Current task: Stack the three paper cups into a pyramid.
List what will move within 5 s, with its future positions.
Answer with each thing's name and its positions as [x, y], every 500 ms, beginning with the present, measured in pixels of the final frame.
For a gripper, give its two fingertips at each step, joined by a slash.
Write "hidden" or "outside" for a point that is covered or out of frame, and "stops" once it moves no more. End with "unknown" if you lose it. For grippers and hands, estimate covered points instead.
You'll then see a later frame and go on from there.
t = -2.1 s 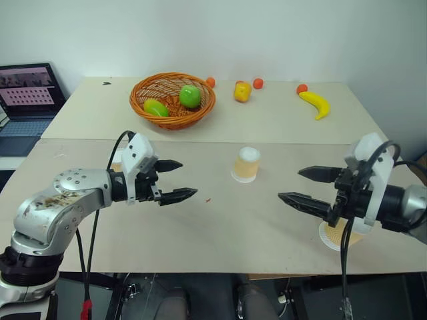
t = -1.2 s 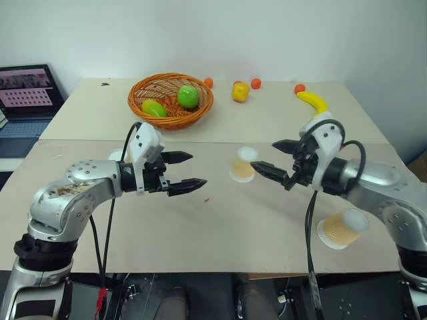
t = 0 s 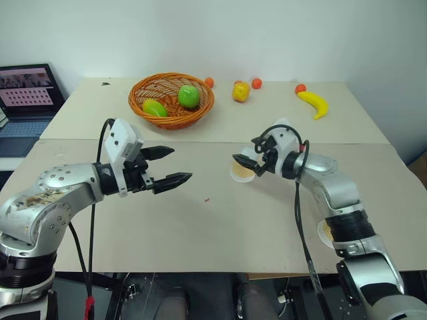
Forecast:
tan paper cup: [246, 165] [245, 163] [244, 162] [211, 170] [193, 186] [197, 196] stops
left gripper: [175, 150]/[193, 174] [175, 147]/[193, 172] [174, 144]/[192, 169] [156, 150]/[173, 177] [162, 149]/[179, 176] [168, 148]/[184, 175] [181, 158]/[193, 186] [202, 171]/[206, 202] [202, 168]/[204, 200] [200, 164]/[204, 195] [200, 162]/[205, 193]
right gripper: [251, 140]/[232, 156] [250, 142]/[233, 156] [250, 143]/[235, 155] [214, 148]/[201, 164] [195, 160]/[181, 177] [199, 165]/[182, 183] [288, 146]/[268, 156] [368, 159]/[337, 172] [394, 224]/[361, 222] [362, 222]/[330, 222] [354, 207]/[327, 209]

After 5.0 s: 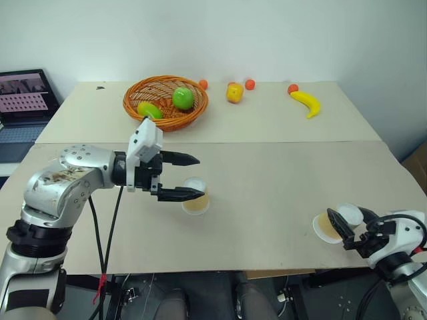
tan paper cup: [338, 223] [327, 213] [261, 189] [235, 194] [221, 193] stops
left gripper: [200, 162]/[205, 193] [199, 162]/[205, 193] [189, 162]/[196, 193] [180, 167]/[189, 197] [180, 165]/[189, 197] [181, 164]/[190, 195] [178, 161]/[188, 192] [158, 162]/[173, 188] [121, 172]/[144, 188] [84, 181]/[115, 189] [87, 169]/[118, 174]
right gripper: [354, 207]/[327, 209] [343, 194]/[319, 198] [269, 168]/[251, 180] [241, 173]/[225, 186] [226, 173]/[211, 186] [222, 172]/[206, 186] [241, 169]/[226, 184] [270, 163]/[257, 179] [266, 155]/[255, 173] [263, 147]/[253, 167] [268, 144]/[256, 164]

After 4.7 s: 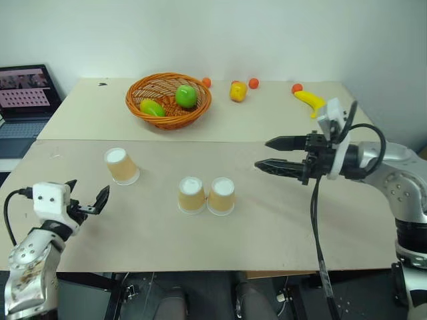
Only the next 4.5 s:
tan paper cup: [123, 167] [123, 167] [128, 164] [156, 148] [183, 132] [198, 144] [205, 160] [211, 172] stops
left gripper: [77, 179]/[109, 185] [94, 161]/[123, 166] [112, 144]/[139, 149] [143, 127]/[169, 137] [175, 109]/[199, 125] [195, 121]/[215, 141] [208, 136]/[222, 159] [218, 148]/[229, 174] [225, 145]/[233, 175] [220, 108]/[229, 141]
right gripper: [265, 144]/[254, 164] [269, 144]/[257, 164] [273, 144]/[259, 164] [275, 145]/[260, 165] [278, 147]/[262, 166] [283, 148]/[266, 167] [286, 149]/[268, 168] [289, 151]/[270, 169] stops

